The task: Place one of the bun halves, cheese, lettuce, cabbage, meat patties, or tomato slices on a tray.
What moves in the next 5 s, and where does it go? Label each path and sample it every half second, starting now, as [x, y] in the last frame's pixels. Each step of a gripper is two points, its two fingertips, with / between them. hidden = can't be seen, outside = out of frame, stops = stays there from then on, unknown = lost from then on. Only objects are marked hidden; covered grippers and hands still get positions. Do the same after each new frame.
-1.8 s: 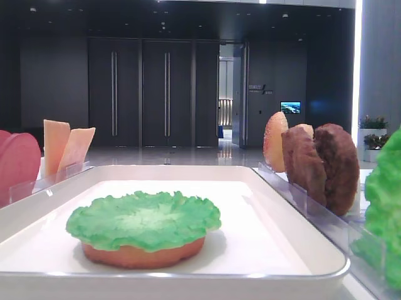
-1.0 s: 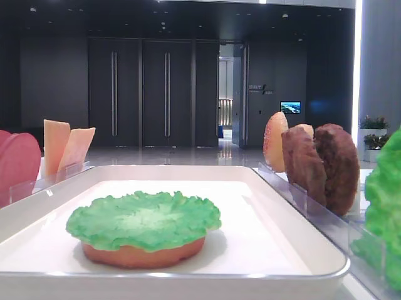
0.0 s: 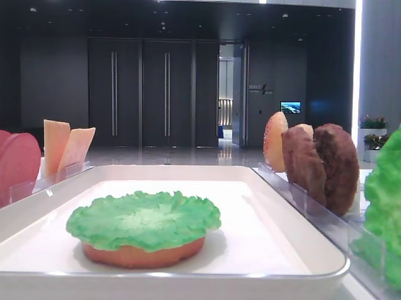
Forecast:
black robot gripper: outside outside outside outside outside [27, 82]/[0, 82] [40, 103]/[0, 102] [53, 124]/[0, 123] [66, 144]/[2, 142] [62, 157]/[5, 153] [39, 160]/[8, 156]

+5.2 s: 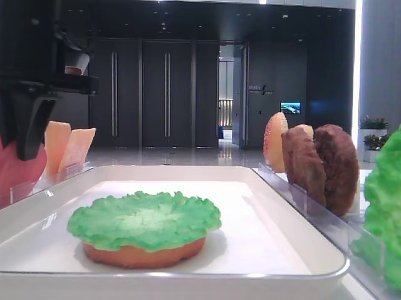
red tomato slice: [19, 171] [36, 133] [53, 94] [98, 116] [143, 138] [157, 179] [160, 189] [151, 197] [148, 204] [146, 211] [144, 215]
black robot gripper: [27, 159]/[11, 155] [42, 117]/[26, 113] [56, 74]/[41, 72] [96, 93]/[79, 96] [136, 112]/[117, 119] [148, 151]/[128, 160] [148, 163]/[128, 174] [136, 162]/[108, 187] outside outside outside

